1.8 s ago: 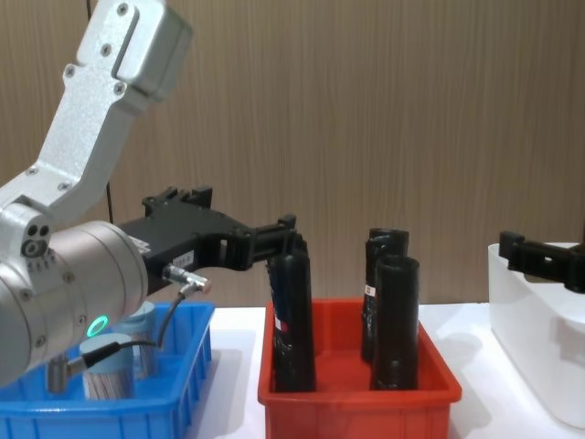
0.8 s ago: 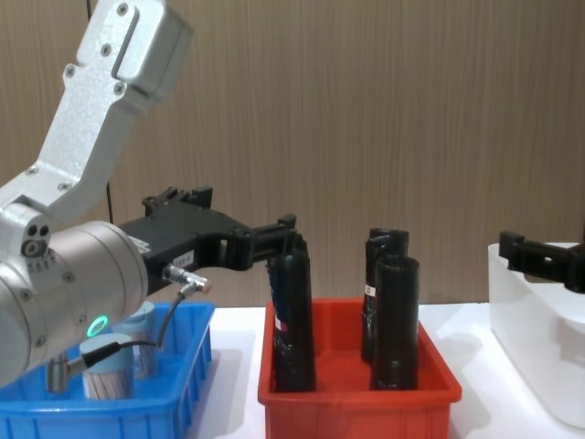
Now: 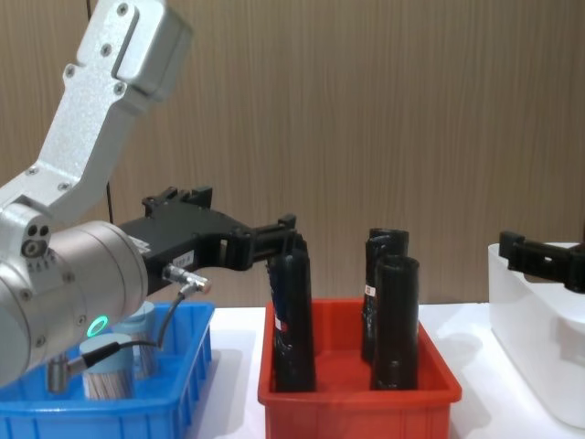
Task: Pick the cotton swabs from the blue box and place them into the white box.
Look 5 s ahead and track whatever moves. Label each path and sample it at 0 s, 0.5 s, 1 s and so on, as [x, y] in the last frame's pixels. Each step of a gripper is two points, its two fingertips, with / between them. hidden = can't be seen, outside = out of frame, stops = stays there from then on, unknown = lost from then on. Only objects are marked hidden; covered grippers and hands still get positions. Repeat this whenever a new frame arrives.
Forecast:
blue-lidded cotton swab jar: [108, 372] [108, 372] [108, 372] [108, 372] [108, 372] [108, 372] [108, 372] [108, 371] [108, 371] [113, 355] [121, 329]
left gripper: [205, 198]/[289, 227] [199, 201]/[283, 231] [148, 237]/[233, 260] [96, 272]/[182, 288] [52, 306]/[138, 314] [39, 326]/[123, 329] [46, 332]/[124, 336] [67, 338]/[130, 344] [88, 343]/[136, 352] [99, 330]/[143, 340] [104, 304]/[149, 314]

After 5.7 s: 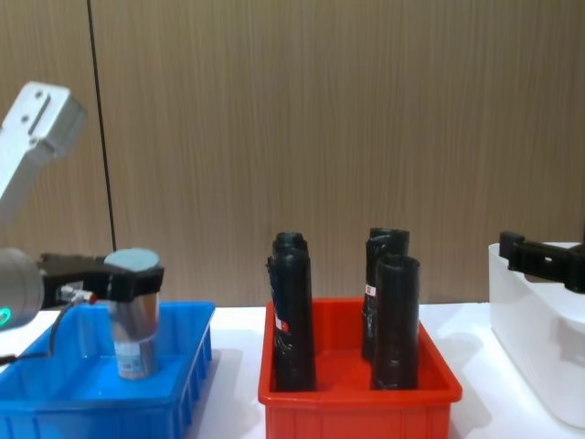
blue-lidded cotton swab jar: [133, 294] [190, 254] [264, 236] [341, 223] [379, 213] [392, 209] [394, 209] [396, 209] stops
left gripper: [110, 268]/[157, 279] [166, 228]/[212, 237] [245, 206]/[282, 213] [323, 188]/[359, 196] [365, 177]/[399, 182] [377, 173]/[412, 178] [379, 172]/[414, 178] stops
right gripper: [506, 245]/[583, 234] [506, 245]/[583, 234] [506, 245]/[583, 234] [506, 245]/[583, 234] [506, 245]/[583, 234] [479, 255]/[561, 236] [444, 258]/[519, 234] [408, 260]/[476, 233] [397, 249]/[461, 225] [388, 243]/[449, 224] [383, 237]/[433, 223]

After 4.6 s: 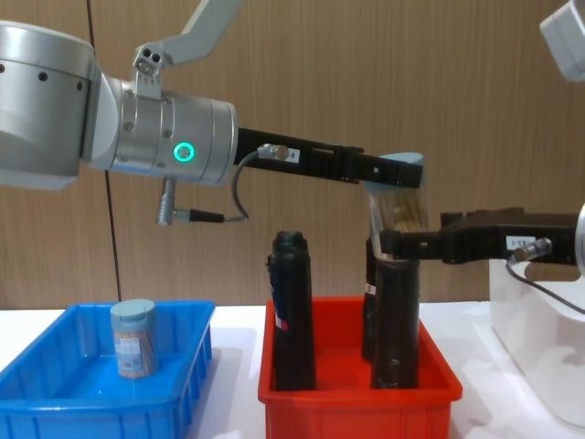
blue-lidded cotton swab jar: [398, 207] [399, 204] [400, 205] [401, 216] [402, 221] [424, 228] [487, 230] [541, 235] [577, 245] hidden hidden
left gripper: [381, 171]/[417, 177] [381, 169]/[417, 174] [381, 170]/[417, 174] [374, 172]/[420, 179] [363, 168]/[424, 178] stops
right gripper: [387, 242]/[447, 224] [382, 236]/[429, 223] [377, 228]/[414, 219] [375, 217]/[409, 210] [375, 217]/[410, 210] [398, 223]/[433, 215] [460, 225]/[496, 217] [522, 229]/[546, 222] [571, 239]/[578, 232] [582, 250]/[583, 242] [583, 261]/[583, 252]

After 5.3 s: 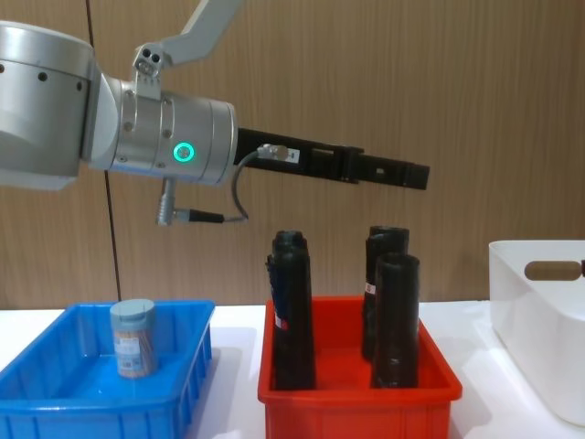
left gripper: [362, 167]/[424, 177] [351, 177]/[415, 188] [318, 197]/[383, 217] [285, 203]/[354, 229] [247, 202]/[323, 230] [217, 200]/[299, 229] [205, 198]/[289, 227] stops
right gripper: [583, 268]/[583, 258] [580, 270]/[583, 259] [563, 273]/[583, 261] [542, 273]/[583, 258] [521, 260]/[583, 247] [508, 249]/[583, 238] [506, 245]/[583, 234] [506, 245]/[583, 234] [506, 245]/[583, 234] [494, 256]/[574, 242] [464, 278]/[537, 263]

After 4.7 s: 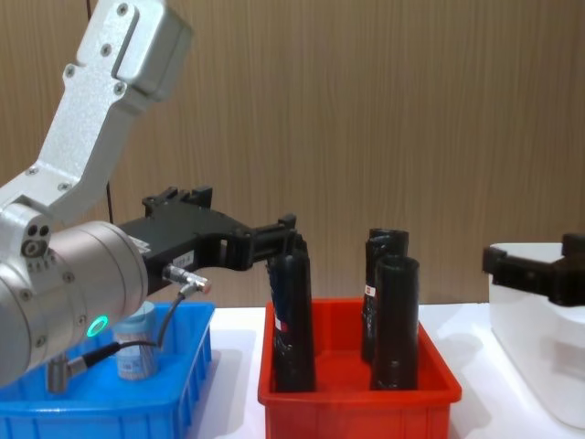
black garbage bag roll: [396, 329] [396, 329] [396, 329] [396, 329] [396, 329] [396, 329] [397, 328] [399, 321] [399, 292] [422, 208] [491, 172]
right gripper: [489, 261]/[569, 245] [448, 289]/[516, 274] [420, 297]/[480, 284] [403, 299]/[460, 285] [393, 300]/[447, 287] [382, 302]/[434, 289] [381, 302]/[420, 291] [380, 294]/[410, 286] [383, 258]/[414, 251] [408, 172]/[439, 168] [475, 137]/[507, 135]

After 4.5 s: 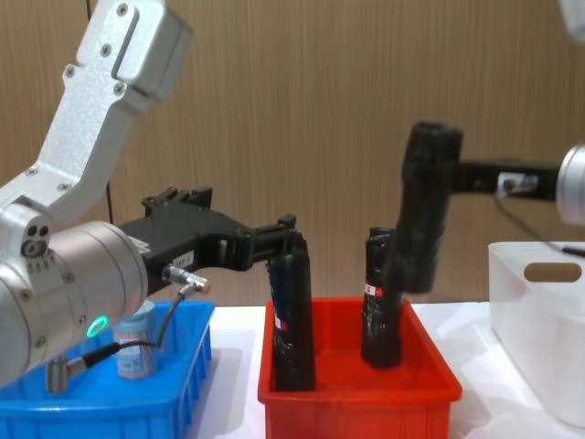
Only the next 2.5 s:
black garbage bag roll: [422, 208] [491, 172] [552, 184] [581, 233] hidden [582, 309]
right gripper: [408, 172]/[439, 168] [475, 137]/[507, 135] [541, 130]/[562, 130] [580, 151]/[583, 152] outside outside

